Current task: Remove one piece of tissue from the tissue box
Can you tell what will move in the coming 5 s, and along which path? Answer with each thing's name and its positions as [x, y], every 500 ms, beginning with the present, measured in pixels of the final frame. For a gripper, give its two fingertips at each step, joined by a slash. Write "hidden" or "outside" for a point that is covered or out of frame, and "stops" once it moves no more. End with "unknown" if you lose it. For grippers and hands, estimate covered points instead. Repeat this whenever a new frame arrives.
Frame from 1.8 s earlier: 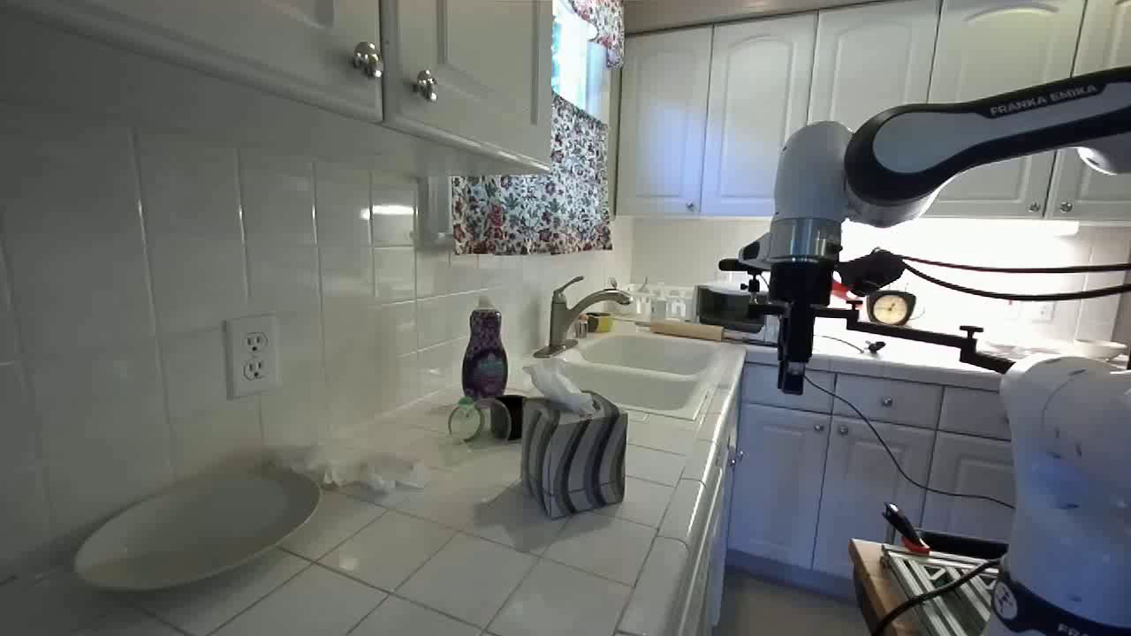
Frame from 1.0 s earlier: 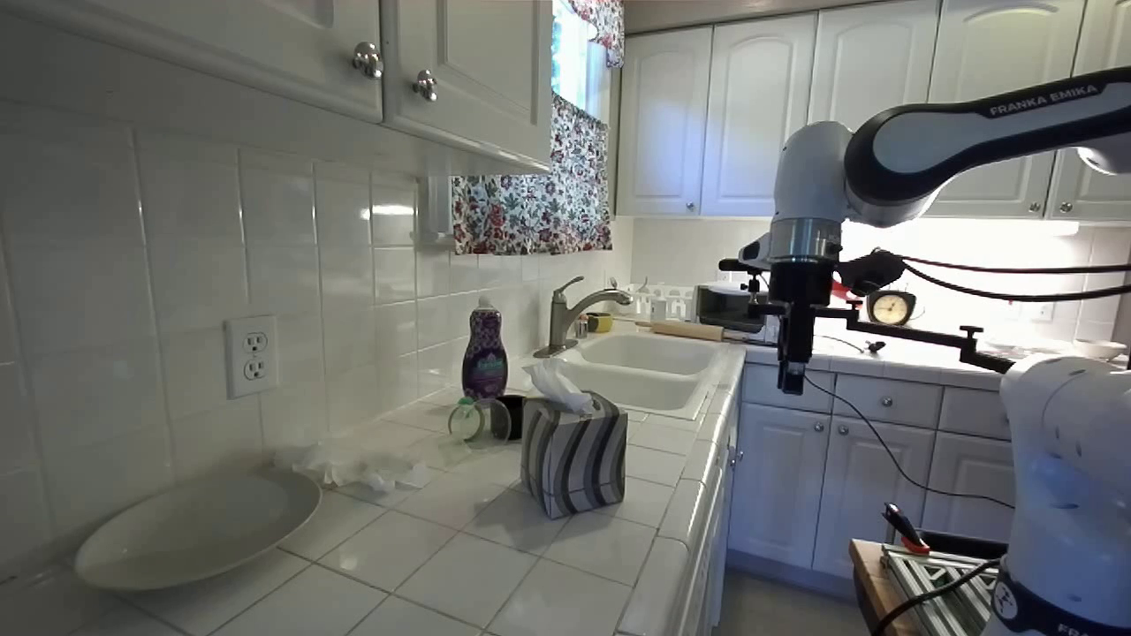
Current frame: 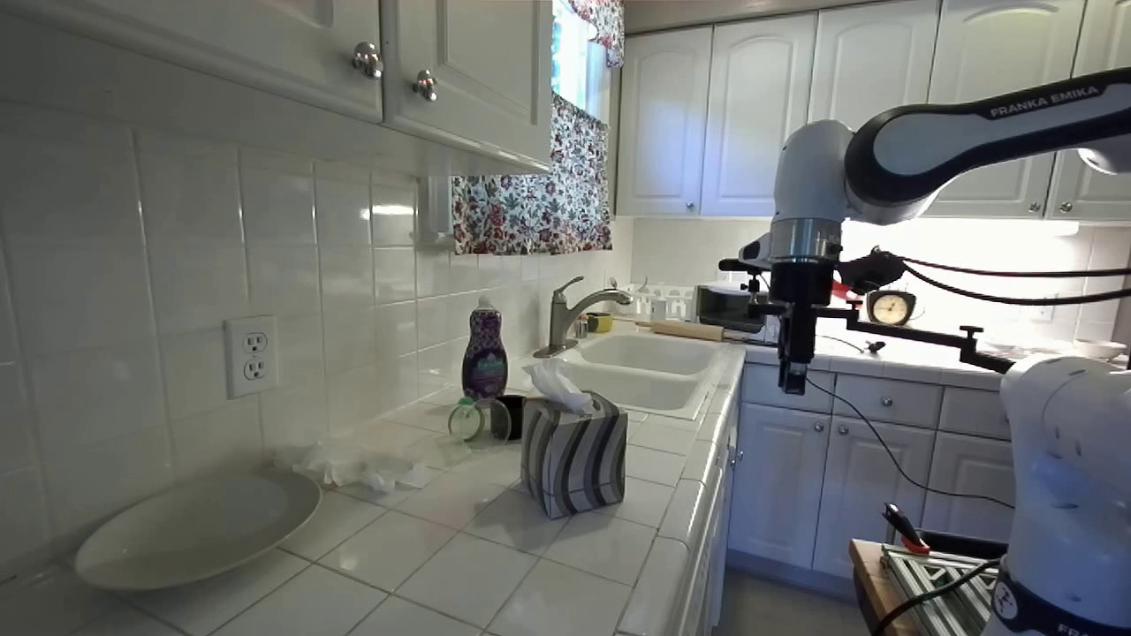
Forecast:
gripper: [785, 386]/[793, 393] [771, 341]/[788, 357] [729, 336]/[752, 354] [726, 335]/[748, 353] [693, 323]/[710, 344] [653, 340]/[666, 360] [625, 349]/[635, 369] [605, 360]/[613, 380] [587, 365]/[596, 387] [579, 380]/[583, 391] [577, 385]/[577, 386]

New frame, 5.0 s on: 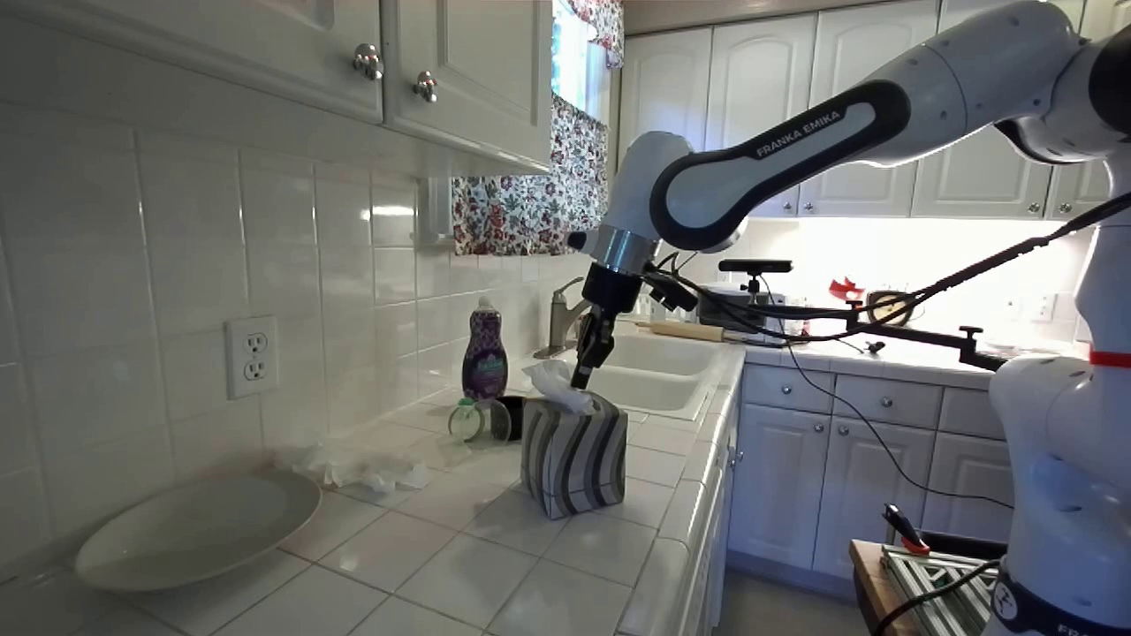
white tissue: [558, 387] [558, 387] [558, 387] [556, 388] [554, 389] [555, 386] [559, 378] [564, 367] [565, 355] [565, 340] [576, 332]
gripper: [577, 385]/[577, 386] [573, 378]/[574, 383] [566, 363]/[570, 380] [558, 372]/[562, 392] [553, 382]/[554, 389] [553, 378]/[553, 379] [558, 366]/[558, 366] [564, 341]/[564, 341] [571, 321]/[571, 321] [582, 305]/[582, 305] [595, 290]/[595, 291]

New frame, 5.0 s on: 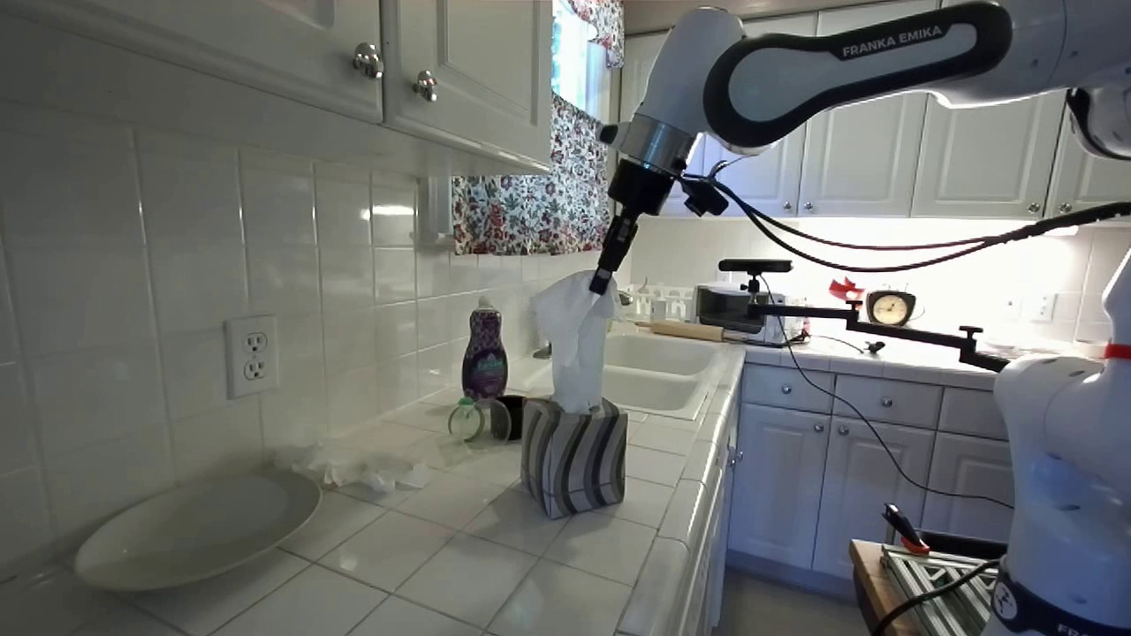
white tissue: [576, 332] [601, 328] [622, 320] [631, 328] [640, 335] [649, 344] [652, 356] [667, 398] [681, 438] stops
gripper: [595, 290]/[595, 291] [614, 282]/[614, 283] [637, 275]/[637, 275] [656, 280]/[655, 280] [668, 295]/[668, 295] [668, 305]/[667, 305] [668, 321]/[668, 321] [668, 330]/[664, 330] [674, 326]/[661, 327] [680, 324]/[668, 325] [689, 319]/[684, 320]

